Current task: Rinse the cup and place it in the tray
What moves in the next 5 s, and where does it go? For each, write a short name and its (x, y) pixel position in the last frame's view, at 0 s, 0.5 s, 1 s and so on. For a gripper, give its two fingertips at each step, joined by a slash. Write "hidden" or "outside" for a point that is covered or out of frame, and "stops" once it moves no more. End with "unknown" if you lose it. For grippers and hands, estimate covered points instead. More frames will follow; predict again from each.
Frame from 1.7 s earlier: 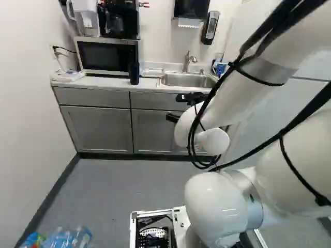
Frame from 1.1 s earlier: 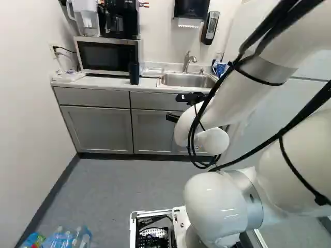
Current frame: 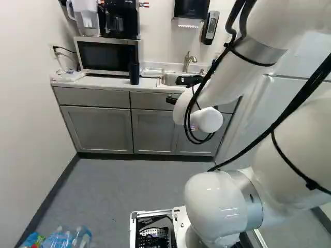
black robot gripper: (168, 99)/(196, 100) (167, 94)/(196, 95) (167, 90)/(196, 91) (168, 87)/(196, 88) (168, 82)/(197, 83) (168, 77)/(197, 78) (169, 70)/(198, 71) (169, 64)/(198, 65) (169, 58)/(198, 59) (169, 54)/(198, 55) (169, 53)/(198, 54)

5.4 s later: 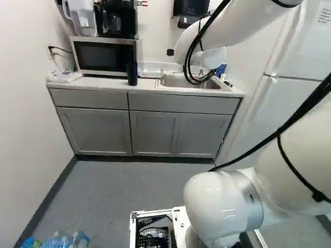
dark blue cup: (132, 74) (125, 76) (116, 78) (112, 80) (106, 81) (100, 83) stops
black robot gripper: (169, 52)/(198, 54) (169, 52)/(198, 54) (169, 52)/(198, 54) (169, 52)/(198, 54) (169, 52)/(198, 54) (169, 52)/(198, 54) (169, 52)/(198, 54) (168, 52)/(197, 53) (167, 51)/(194, 53) (166, 52)/(192, 54) (164, 53)/(189, 55)

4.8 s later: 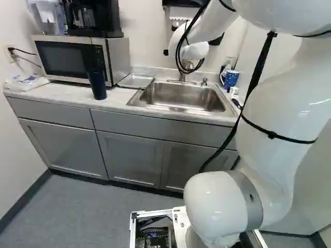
black robot gripper: (165, 53)/(190, 54) (164, 54)/(188, 56) (164, 55)/(188, 56) (164, 54)/(188, 55) (164, 52)/(188, 54) (164, 50)/(188, 52) (165, 50)/(188, 52) (166, 50)/(191, 52) (171, 52)/(196, 54) (175, 58)/(202, 60) (179, 67)/(206, 69)

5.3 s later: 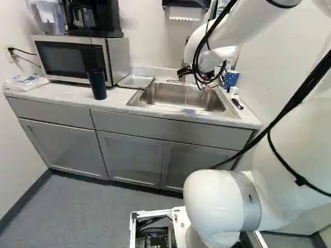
black robot gripper: (179, 75)/(207, 78) (180, 79)/(208, 82) (174, 79)/(203, 82) (168, 80)/(196, 82) (159, 80)/(187, 82) (150, 79)/(178, 81) (141, 79)/(169, 81) (133, 79)/(161, 80) (123, 79)/(151, 80) (112, 80)/(140, 80) (103, 81)/(131, 81)

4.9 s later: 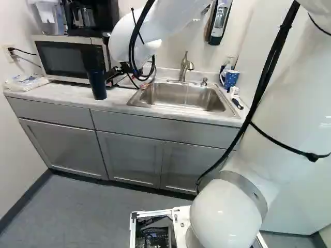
black robot gripper: (104, 81)/(132, 81) (98, 82)/(126, 83) (92, 84)/(120, 85) (86, 86)/(114, 86) (84, 86)/(112, 87) (83, 87)/(111, 87) (83, 89)/(111, 89) (83, 90)/(111, 91) (83, 89)/(111, 90) (83, 88)/(111, 89) (85, 86)/(109, 87)

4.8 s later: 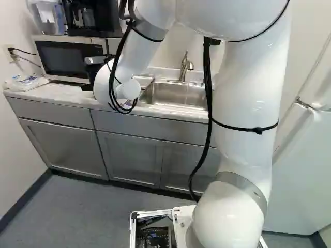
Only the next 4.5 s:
dark blue cup: (97, 84) (97, 84) (102, 78) (110, 71) (120, 64) (130, 58) (139, 54) (149, 55) (158, 60) (165, 65)
black robot gripper: (84, 87)/(110, 88) (87, 85)/(107, 86) (93, 79)/(112, 80) (101, 72)/(120, 73) (109, 65)/(129, 66) (119, 59)/(139, 59) (129, 54)/(148, 55) (139, 54)/(158, 55) (147, 59)/(166, 60) (155, 64)/(174, 65)

